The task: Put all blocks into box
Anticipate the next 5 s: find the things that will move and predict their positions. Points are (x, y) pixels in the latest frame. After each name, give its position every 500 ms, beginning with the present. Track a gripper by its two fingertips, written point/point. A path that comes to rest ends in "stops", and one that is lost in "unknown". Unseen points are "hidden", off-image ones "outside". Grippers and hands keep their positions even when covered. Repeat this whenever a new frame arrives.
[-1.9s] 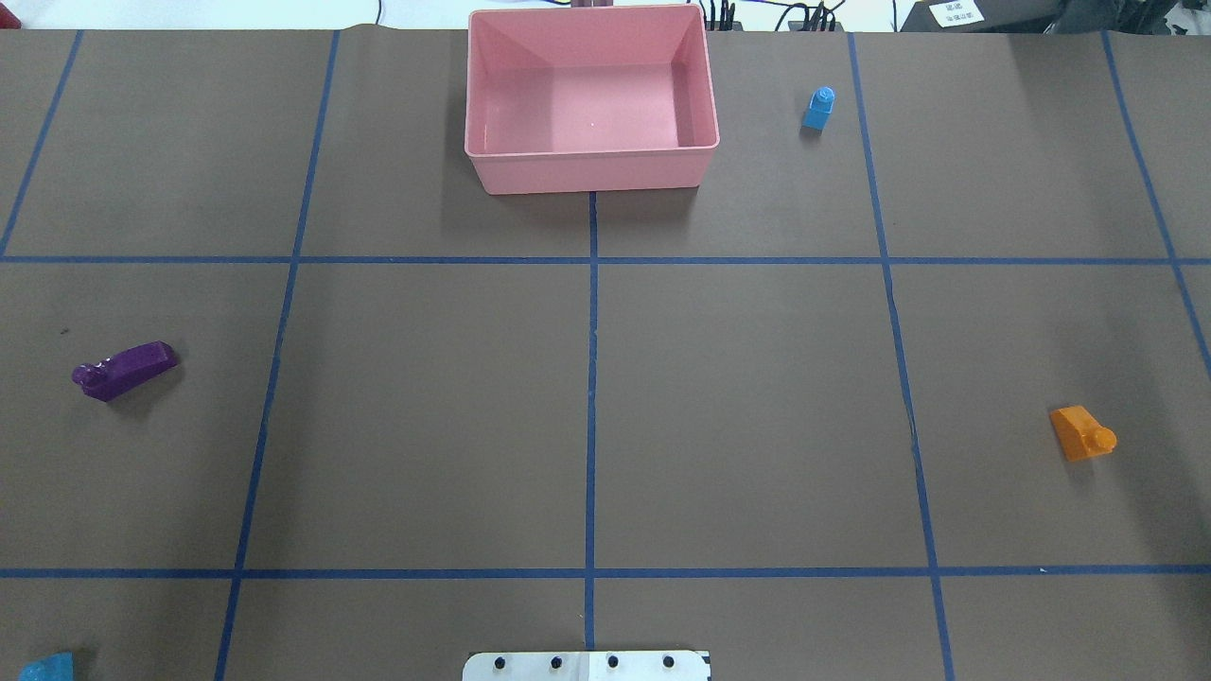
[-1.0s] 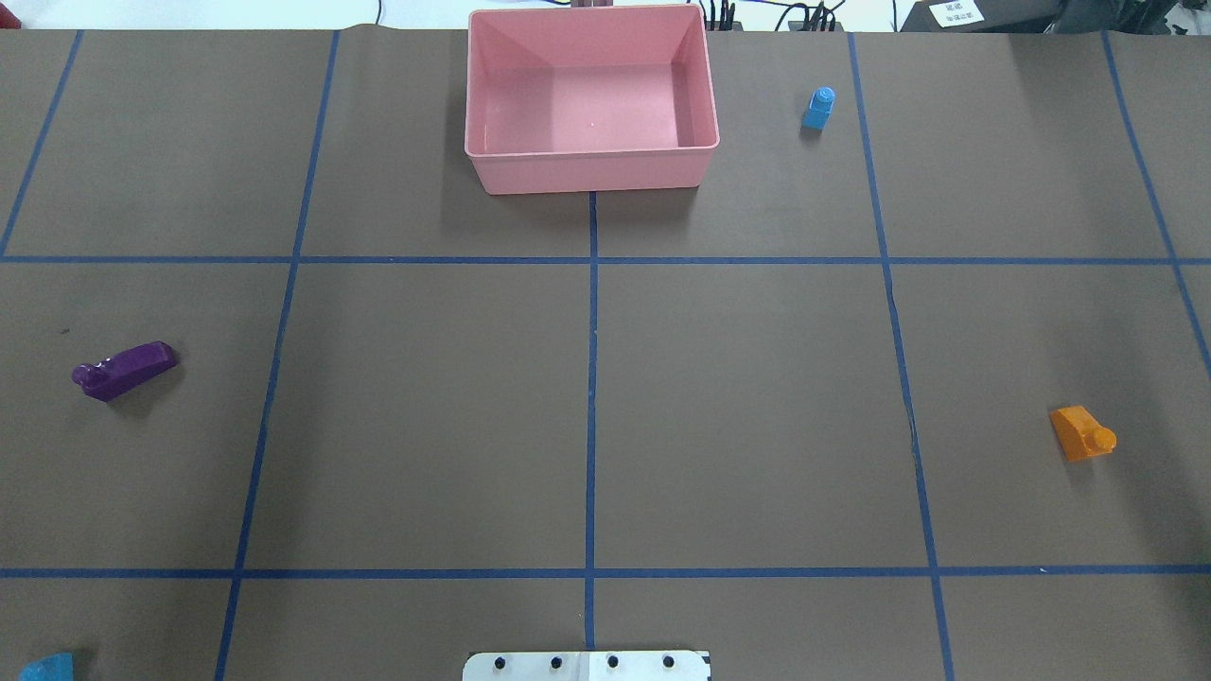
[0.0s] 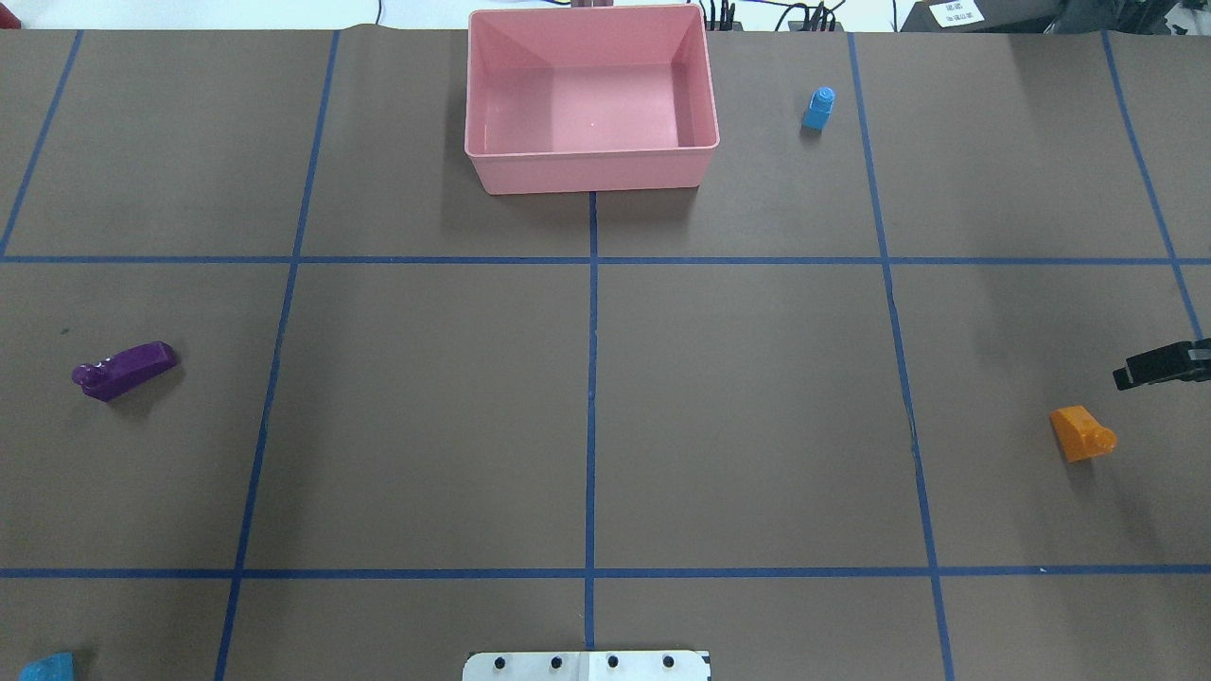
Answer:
orange block: (1082, 431) (1082, 431) (1082, 431) (1082, 431) (1082, 431) (1082, 431) (1084, 424) (976, 315) (858, 198) (742, 82) (681, 40)
robot's right gripper: (1124, 380)/(1196, 371) (1077, 422)/(1145, 412) (1076, 441)/(1143, 430) (1071, 450)/(1138, 438) (1067, 452)/(1134, 439) (1065, 448)/(1125, 437) (1079, 438)/(1103, 433) (1033, 356)/(1057, 352) (882, 211)/(909, 210) (719, 83)/(747, 85) (664, 49)/(690, 51)

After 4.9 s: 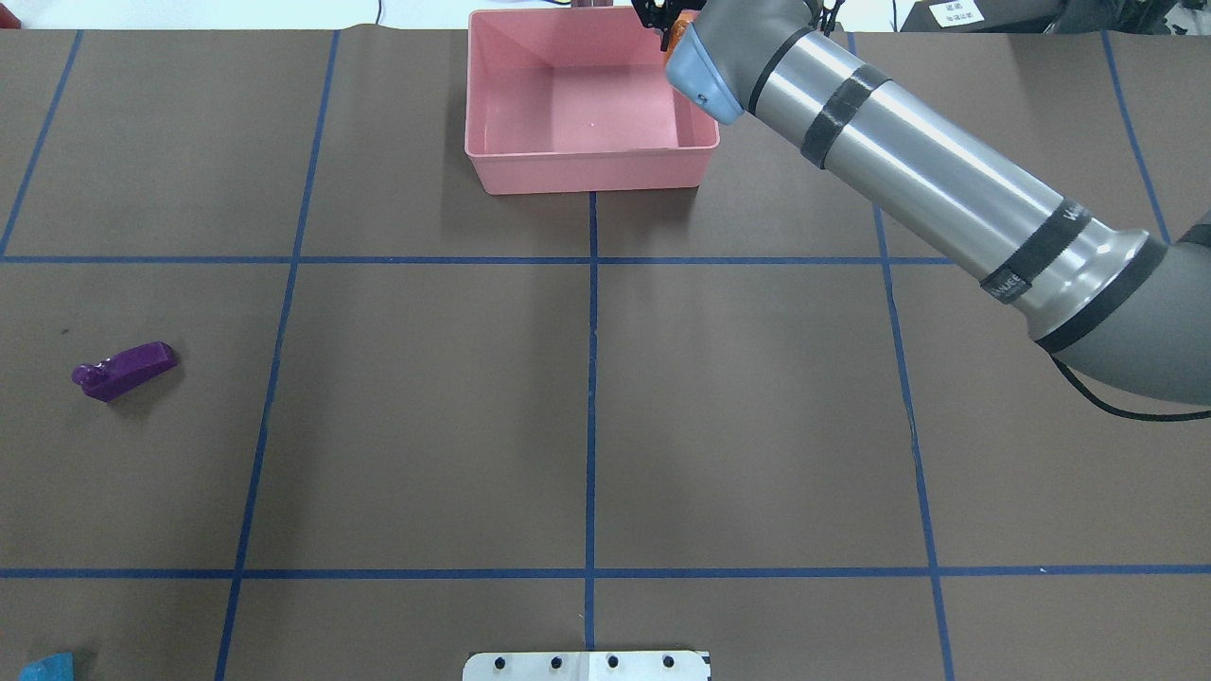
orange block: (681, 34) (681, 72) hidden hidden (677, 117) stops
purple block: (125, 371) (125, 371) (125, 371) (125, 371) (125, 371) (125, 371) (125, 371) (125, 371) (126, 370) (128, 368) (153, 336)
robot's left gripper: outside outside outside outside outside outside outside/(34, 365) (49, 346)/(90, 396) (71, 360)/(107, 408) (93, 376)/(107, 394) (110, 361)/(129, 375)
robot's right gripper: (667, 48)/(693, 50) (668, 77)/(692, 77) (663, 88)/(691, 88) (634, 73)/(697, 74) (624, 13)/(697, 15) (704, 26)/(784, 21) (847, 142)/(925, 132) (910, 195)/(989, 183) stops

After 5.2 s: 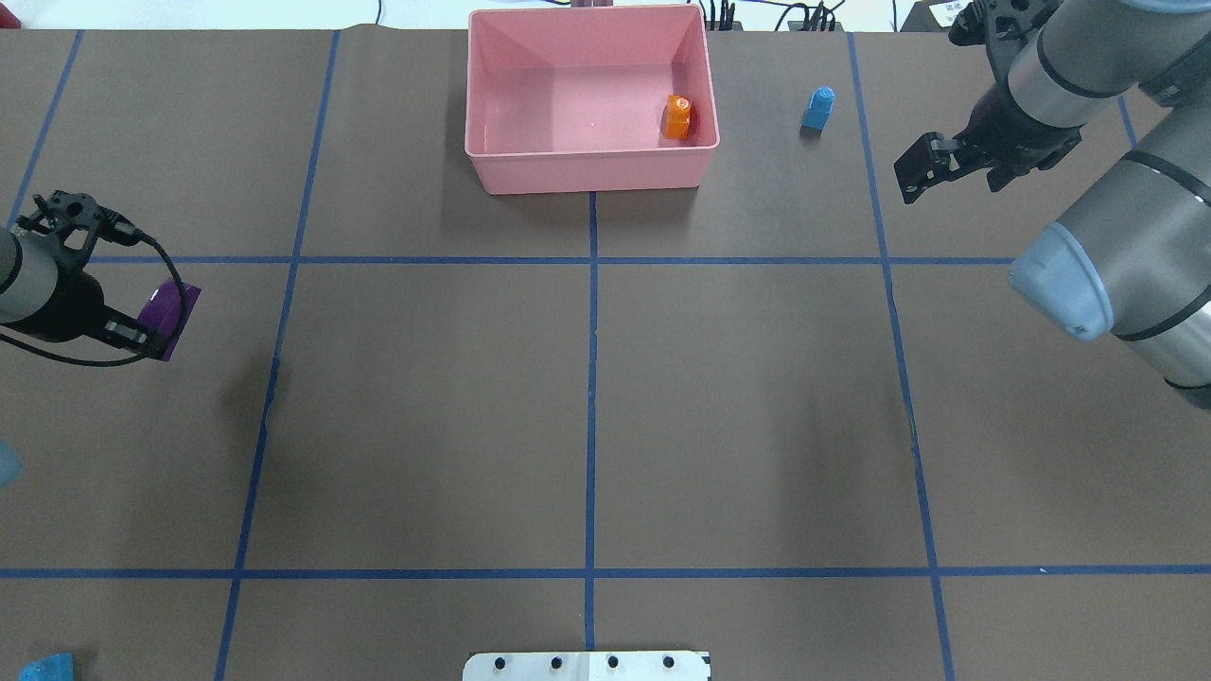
purple block: (167, 318) (253, 231) (366, 150) (433, 100) hidden hidden hidden hidden (545, 140) stops
robot's left gripper: (139, 340)/(162, 350) (232, 256)/(259, 259) (354, 161)/(383, 161) (445, 99)/(472, 98) (493, 87)/(519, 85) (516, 119)/(553, 117) (506, 108)/(575, 105) (384, 129)/(458, 138) (206, 178)/(278, 199) (187, 188)/(259, 210) (188, 191)/(260, 212)
robot's right gripper: (907, 197)/(987, 185) (903, 196)/(982, 185) (898, 193)/(976, 182) (878, 194)/(952, 180) (878, 196)/(951, 181) (878, 197)/(949, 183) (859, 182)/(930, 169) (822, 131)/(888, 121) (810, 100)/(873, 97) (795, 97)/(854, 98) (796, 105)/(838, 107)

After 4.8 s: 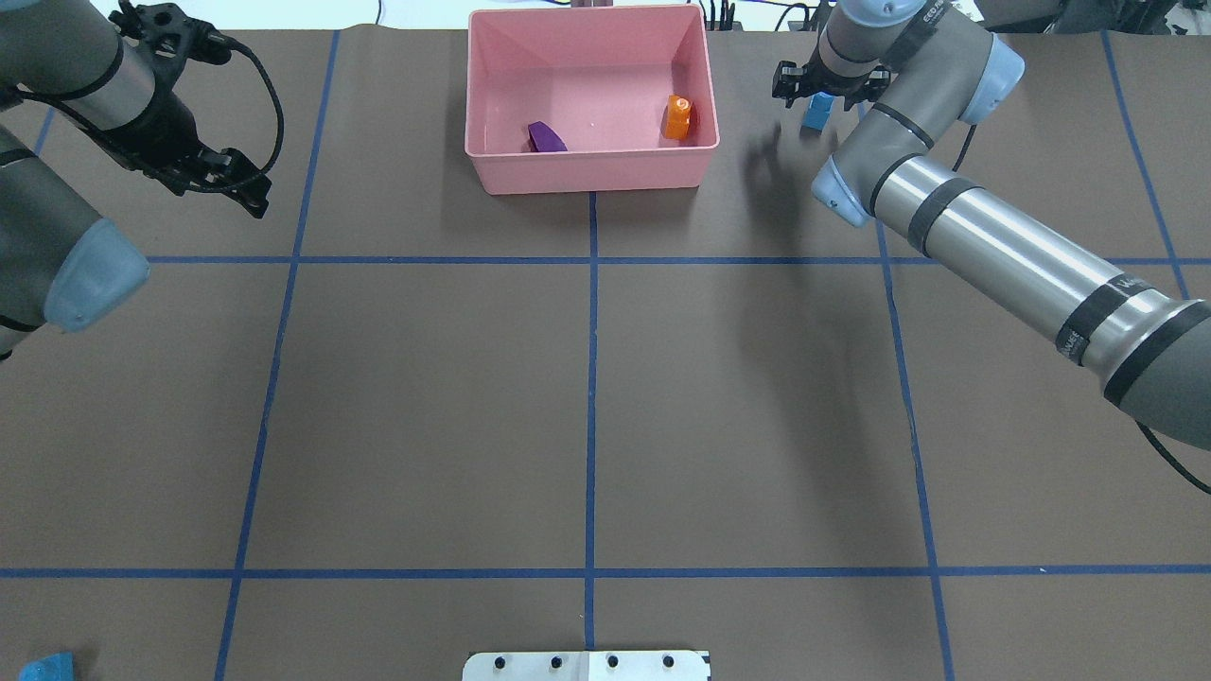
small blue block: (819, 110) (800, 64) (780, 18) (694, 14) (626, 61) (621, 111) (624, 129) stops
robot's left gripper: (188, 190)/(260, 211) (188, 192)/(260, 213) (189, 192)/(261, 213) (192, 190)/(265, 210) (192, 192)/(265, 211) (193, 193)/(266, 211) (188, 193)/(262, 213) (117, 240)/(193, 260) (49, 320)/(130, 336) (68, 439)/(151, 454) (23, 561)/(104, 585)
robot's right gripper: (791, 102)/(846, 104) (805, 101)/(827, 102) (785, 22)/(809, 24) outside (610, 69)/(634, 74) (599, 98)/(633, 104) (577, 84)/(642, 95) (585, 64)/(660, 70) (695, 140)/(777, 142) (849, 238)/(937, 234) (932, 305)/(1021, 297)

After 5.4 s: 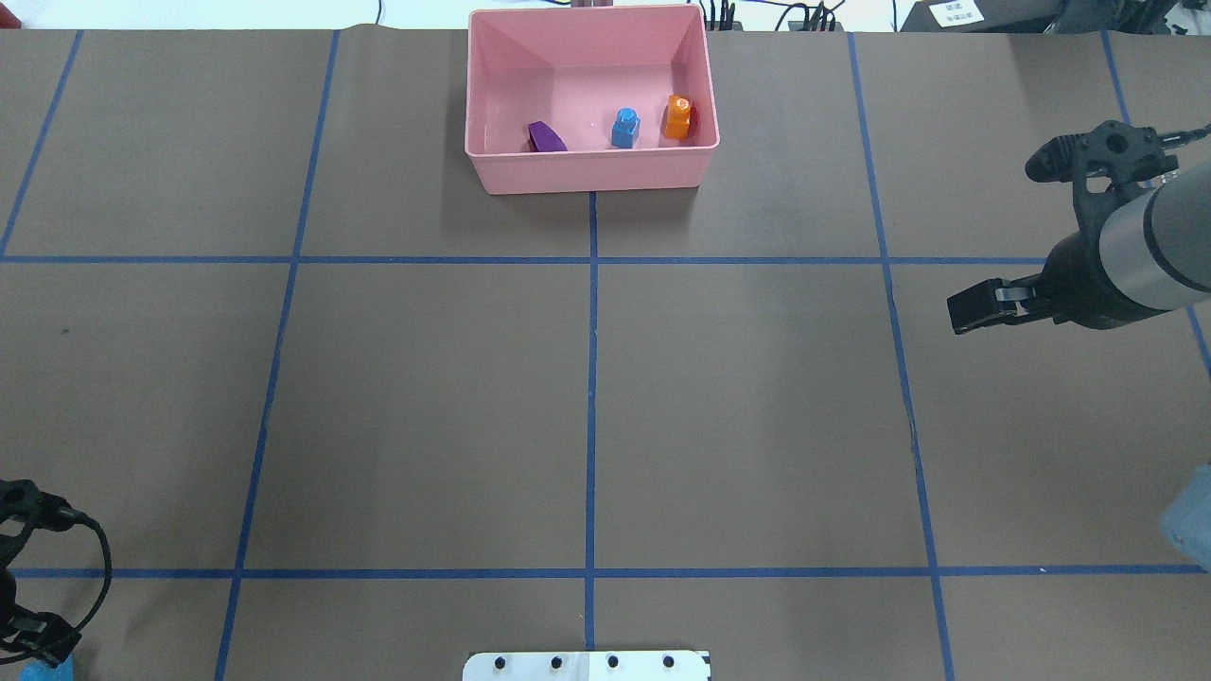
long blue block: (45, 672) (45, 672) (45, 672) (45, 672) (48, 672) (58, 672) (86, 660) (149, 582) (236, 441) (365, 294) (485, 177)
robot's left gripper: outside/(60, 652) outside outside outside outside outside outside (134, 612)/(161, 610) (211, 471)/(235, 463) (341, 298)/(367, 285) (478, 171)/(504, 158)
robot's right gripper: (956, 324)/(1048, 314) (959, 326)/(1051, 315) (955, 324)/(1047, 313) (953, 323)/(1044, 312) (952, 322)/(1043, 311) (952, 322)/(1043, 311) (952, 321)/(1043, 310) (953, 322)/(1044, 309) (965, 323)/(1054, 304) (1003, 325)/(1090, 301) (1056, 337)/(1141, 310)

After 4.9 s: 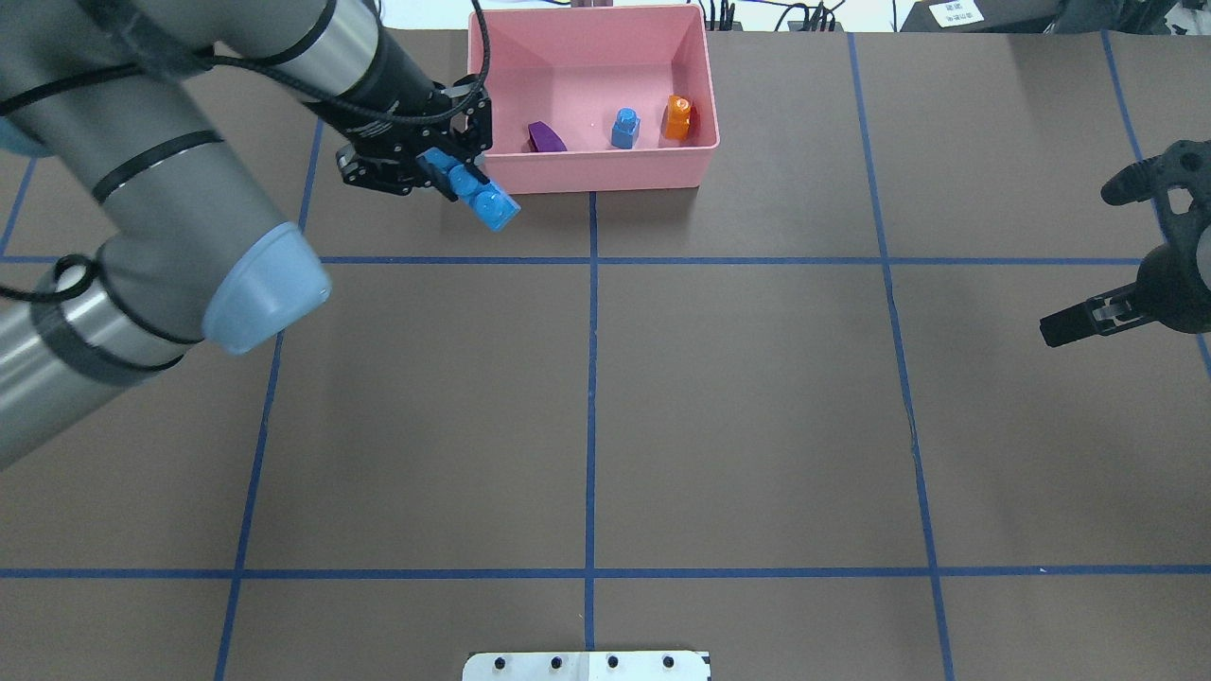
small blue block: (624, 129) (624, 129) (624, 129) (624, 129) (633, 128) (653, 125) stops
long blue block: (469, 189) (569, 112) (581, 82) (587, 97) (596, 127) stops
robot's left gripper: (455, 190)/(481, 176) (561, 108)/(584, 96) (564, 85)/(585, 76) (567, 99)/(587, 91) (573, 111)/(614, 95) (569, 113)/(636, 92) (457, 163)/(533, 157) (246, 238)/(322, 253) outside/(51, 282) outside outside
robot's right gripper: (1047, 334)/(1133, 308) (1085, 349)/(1168, 320) (1104, 358)/(1185, 330) (1110, 360)/(1190, 334) (1112, 359)/(1192, 333) (1130, 372)/(1209, 346) outside outside outside outside outside

